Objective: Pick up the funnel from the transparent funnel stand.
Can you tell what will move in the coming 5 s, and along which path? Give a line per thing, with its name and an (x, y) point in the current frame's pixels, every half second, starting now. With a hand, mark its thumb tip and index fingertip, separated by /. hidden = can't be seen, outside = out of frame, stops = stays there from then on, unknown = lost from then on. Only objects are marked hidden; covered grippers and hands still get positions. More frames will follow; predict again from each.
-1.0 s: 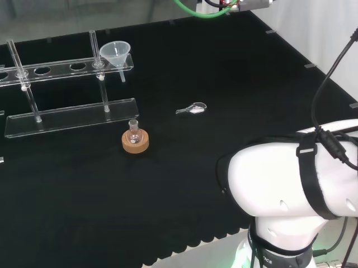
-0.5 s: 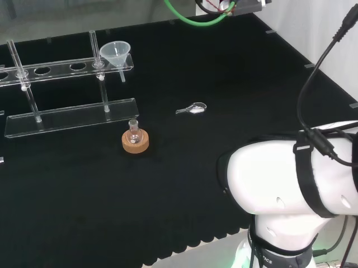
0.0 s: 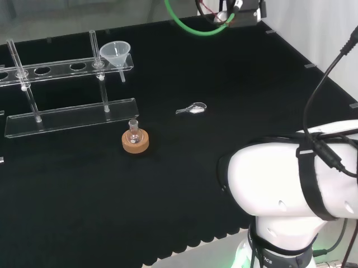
five-fingered robot hand: outside outside outside (124, 15)/(146, 0) (107, 21)/(127, 0) (94, 29)/(111, 6) (93, 40)/(108, 17) (97, 50)/(111, 29) (96, 56)/(111, 34) (97, 60)/(111, 39) (97, 63)/(110, 45)

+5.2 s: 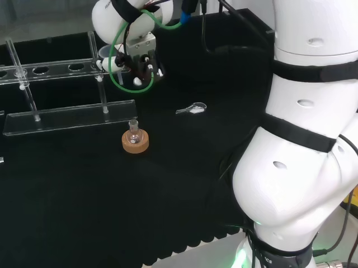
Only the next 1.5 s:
translucent plastic funnel: (114, 59) (113, 49) (112, 32) (115, 13)
five-fingered robot hand: (97, 64)/(110, 47) (96, 56)/(108, 41) (96, 40)/(107, 25) (99, 21)/(111, 4)

